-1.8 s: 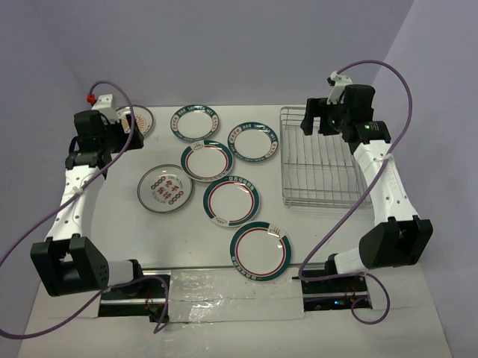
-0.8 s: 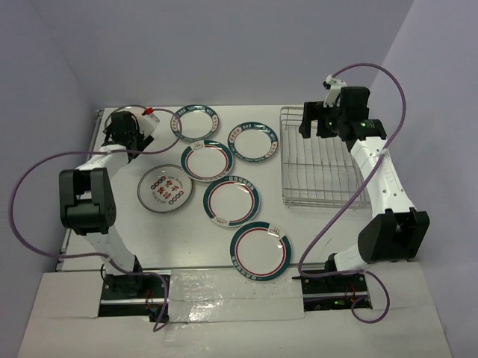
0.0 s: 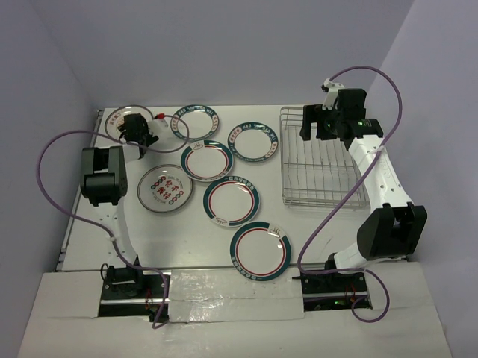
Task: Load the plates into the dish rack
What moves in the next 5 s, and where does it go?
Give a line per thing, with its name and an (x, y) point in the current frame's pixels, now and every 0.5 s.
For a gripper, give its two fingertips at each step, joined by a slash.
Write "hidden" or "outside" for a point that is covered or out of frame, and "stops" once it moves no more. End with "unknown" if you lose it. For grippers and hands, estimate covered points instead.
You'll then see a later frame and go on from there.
plate with orange sunburst pattern: (129, 124) (126, 122) (134, 85) (188, 103) (254, 143) (272, 148) (278, 153) (283, 162) (285, 166) stops
robot's left gripper: (126, 127)/(137, 141) (134, 134)/(135, 135) (137, 95)/(138, 95) (184, 105)/(184, 105) (248, 146)/(248, 146) (268, 140)/(268, 140) (272, 145)/(272, 145) (278, 156)/(279, 156) (268, 153)/(283, 145) (189, 111)/(212, 116) (162, 184)/(176, 203)
robot's right gripper: (301, 133)/(326, 131) (302, 134)/(327, 131) (305, 131)/(330, 130) (332, 124)/(357, 129) (337, 126)/(362, 132) (338, 127)/(363, 133) (339, 127)/(364, 133) (340, 127)/(365, 133) (340, 127)/(366, 132) (342, 127)/(369, 130) (340, 130)/(366, 134)

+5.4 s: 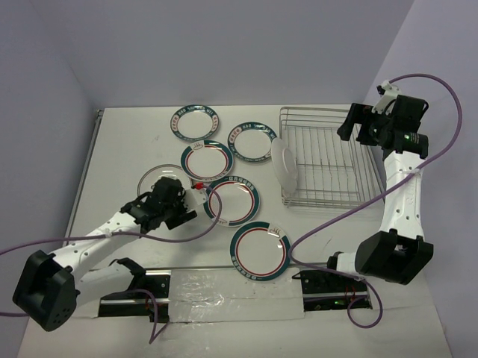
plate with red characters: (165, 188) (160, 188) (144, 189) (168, 131) (237, 115) (288, 139) (293, 157) (293, 164) stops
robot's left gripper: (168, 196)/(178, 216) (172, 201)/(177, 211) (160, 211)/(160, 211) (173, 134)/(173, 134) (240, 121)/(240, 121) (287, 142)/(287, 142) (290, 149)/(290, 149) (290, 161)/(294, 159) (253, 137)/(271, 143) (211, 213)/(209, 238) (221, 251)/(207, 265)
robot's right gripper: (339, 131)/(365, 134) (339, 131)/(365, 135) (339, 131)/(364, 135) (335, 132)/(360, 135) (346, 135)/(372, 140) (349, 136)/(376, 141) (352, 136)/(380, 140) (351, 137)/(379, 141) (350, 137)/(378, 141) (344, 140)/(370, 144) (342, 144)/(368, 147)

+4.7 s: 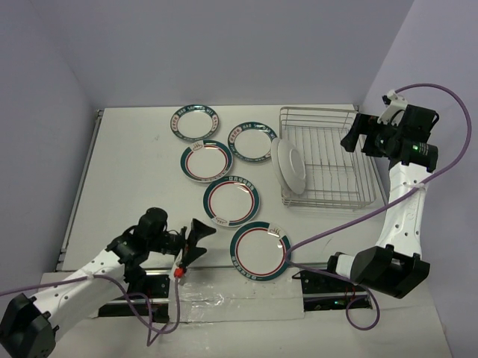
plate with green and red rim: (261, 251) (261, 251) (261, 251) (261, 251) (254, 254) (249, 229) (258, 166) (282, 145) (296, 149) (296, 158) (299, 158)
robot's left gripper: (216, 232)/(207, 252) (228, 254)/(215, 264) (237, 252)/(226, 259) (241, 251)/(235, 255) (230, 257)/(230, 257) (224, 246)/(224, 246) (240, 190)/(240, 190) (269, 138)/(269, 138) (292, 138)/(292, 138) (294, 148)/(294, 148) (298, 143)/(298, 143)
robot's right gripper: (342, 142)/(368, 145) (342, 145)/(368, 148) (342, 147)/(368, 150) (342, 147)/(368, 150) (342, 147)/(368, 149) (342, 133)/(368, 136) (355, 114)/(382, 119) (360, 113)/(387, 120) (361, 111)/(388, 119) (360, 115)/(386, 122) (358, 117)/(384, 124)

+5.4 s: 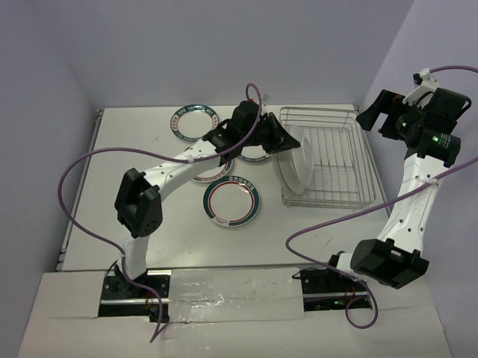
plate with green and red rim: (301, 157) (301, 166) stops
plate with green and red rim: (232, 201) (232, 201) (232, 201) (232, 201) (232, 201) (232, 200) (233, 197) (237, 165) (268, 141) (301, 139) (309, 148)
robot's left gripper: (299, 145)/(299, 145) (297, 154)/(303, 149) (261, 114)/(284, 112) (201, 189)/(211, 213) (211, 211)/(210, 233) (224, 214)/(222, 226) (227, 216)/(227, 216) (222, 193)/(222, 193) (262, 125)/(262, 125) (303, 123)/(303, 123) (304, 133)/(304, 133)
robot's right gripper: (358, 117)/(384, 124) (358, 118)/(384, 125) (358, 118)/(384, 125) (343, 121)/(369, 126) (329, 127)/(354, 131) (329, 128)/(354, 131) (330, 129)/(355, 131) (334, 125)/(360, 129) (361, 116)/(387, 125) (366, 114)/(392, 124) (366, 113)/(393, 122)

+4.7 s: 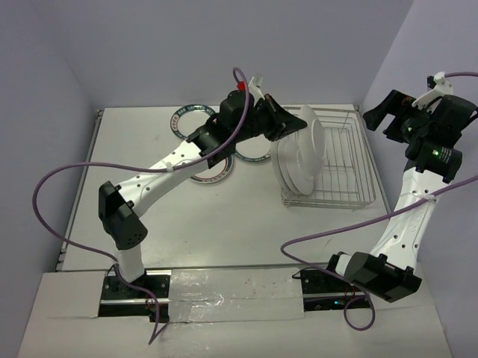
plate with green and red rim: (311, 140) (308, 153) (310, 155) (312, 152) (312, 158) (312, 166) stops
robot's left gripper: (305, 123)/(305, 123) (304, 141)/(304, 141) (306, 141)/(306, 141) (306, 132)/(306, 132) (309, 139)/(309, 139) (302, 145)/(317, 134) (235, 96)/(259, 98) (188, 184)/(196, 205) (208, 175)/(210, 193) (214, 171)/(215, 183) (213, 179)/(213, 179)
robot's right gripper: (366, 114)/(393, 123) (365, 116)/(392, 125) (364, 120)/(390, 128) (362, 120)/(388, 128) (363, 120)/(389, 128) (362, 120)/(389, 128) (358, 120)/(384, 127) (326, 124)/(350, 126) (313, 124)/(337, 126) (310, 122)/(333, 123) (307, 121)/(331, 123)

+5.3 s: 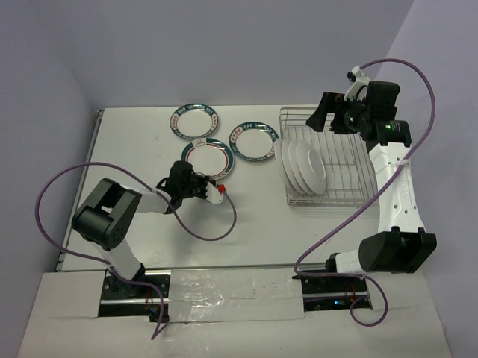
plate with green and red rim: (208, 159) (201, 158) (209, 156) (217, 162) (234, 160) (296, 118) (341, 127) (337, 139) (325, 148) (320, 152) (320, 152)
robot's left gripper: (212, 180)/(212, 180) (207, 184)/(207, 184) (211, 193)/(211, 193) (216, 197)/(216, 197) (219, 191)/(217, 200) (203, 139)/(214, 162) (182, 104)/(208, 119) (180, 126)/(205, 135) (179, 130)/(204, 137) stops
robot's right gripper: (307, 122)/(331, 123) (298, 122)/(320, 122) (252, 133)/(271, 125) (237, 155)/(251, 147) (245, 150)/(245, 150) (322, 114)/(323, 114) (366, 133)/(366, 133) (356, 140)/(356, 140) (341, 146)/(342, 146) (340, 148)/(340, 148) (336, 152)/(340, 150)

